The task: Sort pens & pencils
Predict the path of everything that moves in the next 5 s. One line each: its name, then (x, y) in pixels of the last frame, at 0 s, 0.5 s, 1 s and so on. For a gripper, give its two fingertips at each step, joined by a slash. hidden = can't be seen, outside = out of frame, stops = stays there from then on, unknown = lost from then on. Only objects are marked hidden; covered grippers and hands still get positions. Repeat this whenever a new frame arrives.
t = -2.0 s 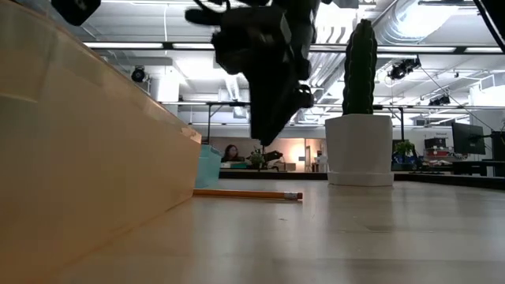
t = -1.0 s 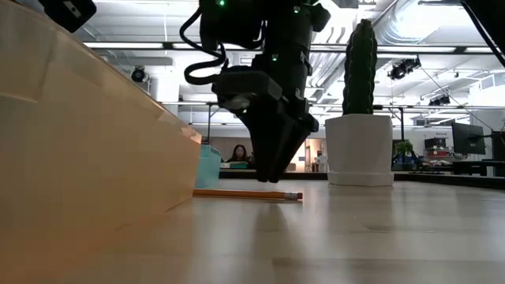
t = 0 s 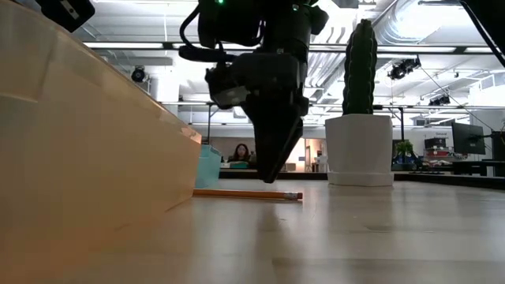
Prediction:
orange pencil: (230, 193) (224, 191) (218, 188) (213, 187) stops
robot's left gripper: outside outside outside outside outside outside (85, 2)/outside stops
robot's right gripper: (267, 178)/(271, 181) (269, 177)/(270, 181) (269, 191)/(271, 192) (231, 159)/(237, 160) (234, 161)/(238, 161) (251, 165)/(252, 164) (251, 174)/(251, 172) (251, 181)/(250, 179) (251, 181)/(250, 180) (254, 188)/(253, 187) (255, 189)/(253, 188)

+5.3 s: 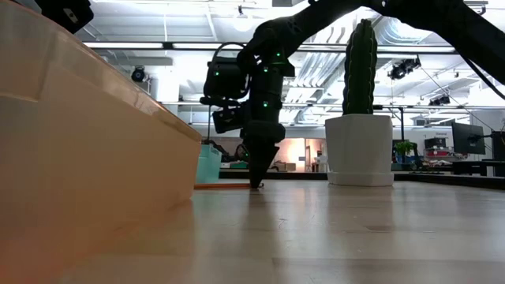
orange pencil: (211, 185) (212, 185) (210, 184) (191, 155) (162, 106) (146, 63) (157, 28) (170, 1) hidden hidden hidden
robot's left gripper: (87, 4)/outside (87, 4)/outside (86, 4)/outside (86, 3)/outside outside outside outside outside outside outside outside
robot's right gripper: (255, 189)/(254, 188) (255, 189)/(255, 188) (254, 190)/(254, 190) (232, 168)/(232, 168) (208, 135)/(208, 135) (171, 73)/(172, 73) (168, 45)/(169, 46) (190, 3)/(191, 4) outside outside outside

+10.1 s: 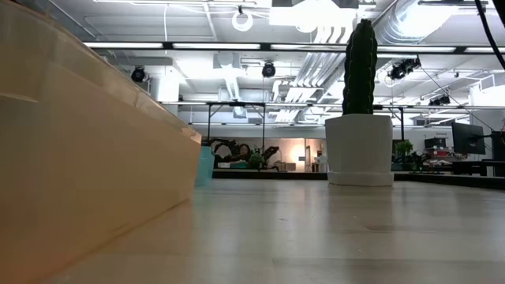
orange pencil: hidden hidden hidden hidden hidden hidden hidden (91, 37) (87, 59) hidden hidden
robot's left gripper: outside outside outside outside outside outside (41, 20)/(39, 15) (9, 47)/(6, 42) outside outside (82, 34)/(72, 2)

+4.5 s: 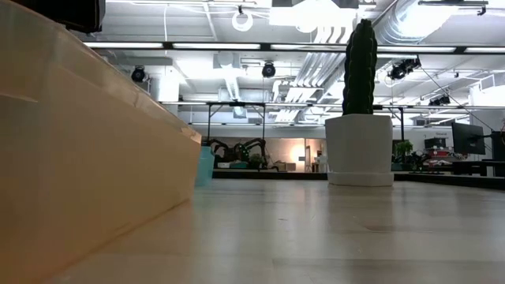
robot's left gripper: outside (82, 34)/(72, 2) outside outside outside outside outside (137, 2)/outside (144, 28)/(139, 25) (142, 57)/(136, 55) (135, 82)/(126, 81)

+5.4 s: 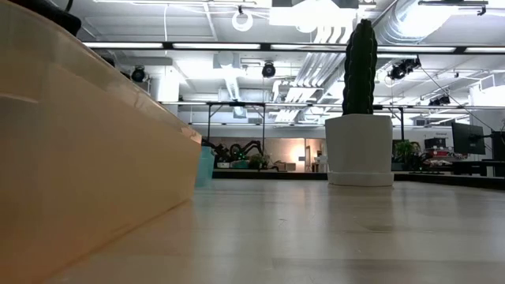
robot's right gripper: outside outside outside outside outside outside outside outside outside (416, 35)/(405, 45) (418, 68)/(407, 76)

